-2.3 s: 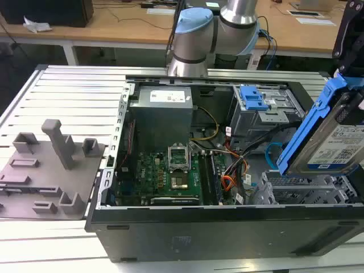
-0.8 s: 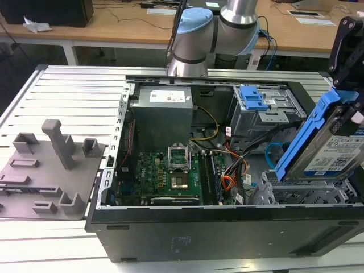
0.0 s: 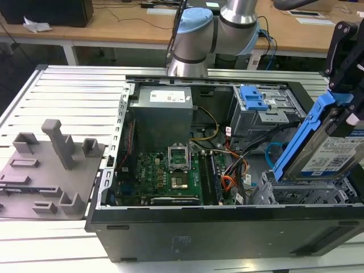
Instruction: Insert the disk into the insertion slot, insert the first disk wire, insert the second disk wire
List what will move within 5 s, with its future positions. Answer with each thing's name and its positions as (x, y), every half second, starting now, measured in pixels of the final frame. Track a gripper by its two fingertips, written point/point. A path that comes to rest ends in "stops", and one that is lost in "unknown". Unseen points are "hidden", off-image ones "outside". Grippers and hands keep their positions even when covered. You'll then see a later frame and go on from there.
hard disk in blue caddy: (334, 142) (331, 141) (328, 144) (325, 148) (322, 152) (319, 155) (317, 158) (315, 160) (311, 166) (305, 173) (299, 180)
gripper: (308, 115)/(320, 131) (305, 113)/(315, 128) (302, 119)/(312, 133) (299, 123)/(309, 137) (297, 127)/(306, 141) (294, 131)/(303, 145) (290, 137)/(299, 151) (290, 138)/(298, 152) (289, 136)/(300, 154) (289, 137)/(299, 153) (293, 145)/(294, 146)

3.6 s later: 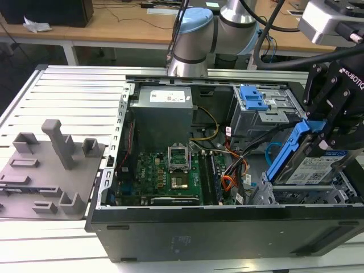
hard disk in blue caddy: (315, 160) (309, 167) (304, 175) (298, 182) (292, 189) (290, 192) stops
gripper: (290, 138)/(298, 152) (289, 136)/(300, 154) (290, 139)/(298, 152) (293, 145)/(294, 145) (293, 145)/(294, 146) (301, 144)/(301, 144) (302, 148)/(302, 148) (300, 152)/(300, 153) stops

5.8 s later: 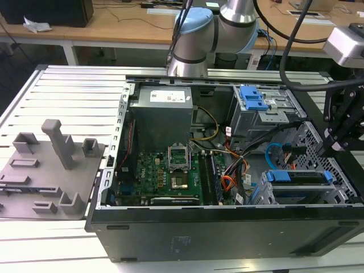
gripper: (311, 152)/(311, 152) (312, 150)/(312, 151) (308, 144)/(317, 157) (305, 139)/(314, 152) (301, 134)/(309, 146) (299, 133)/(307, 145) (295, 138)/(303, 150) (288, 138)/(295, 149) (284, 141)/(291, 152) (283, 143)/(289, 154) (283, 144)/(289, 154)

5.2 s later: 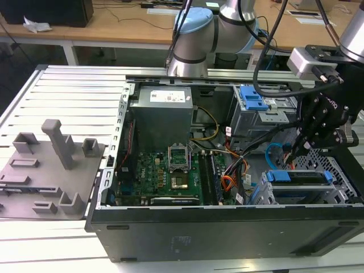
multicoloured power wire with black connector: (294, 154) (294, 154) (297, 155) (300, 157) (301, 161) (303, 164) (304, 166) stops
gripper: (285, 147)/(287, 150) (285, 147)/(287, 151) (289, 147)/(291, 150) (291, 150)/(293, 153) (294, 155)/(296, 158) (296, 158)/(298, 161) (297, 161)/(299, 164) (299, 164)/(301, 167) stops

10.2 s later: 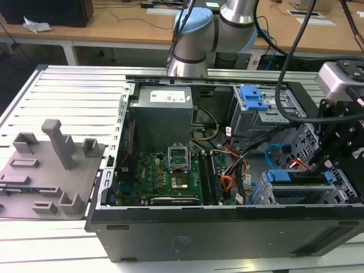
gripper: (303, 160)/(307, 167) (305, 156)/(310, 163) (305, 156)/(310, 163) (308, 159)/(308, 160) (307, 159)/(308, 160) (306, 159)/(306, 160) (303, 160)/(303, 160) stops

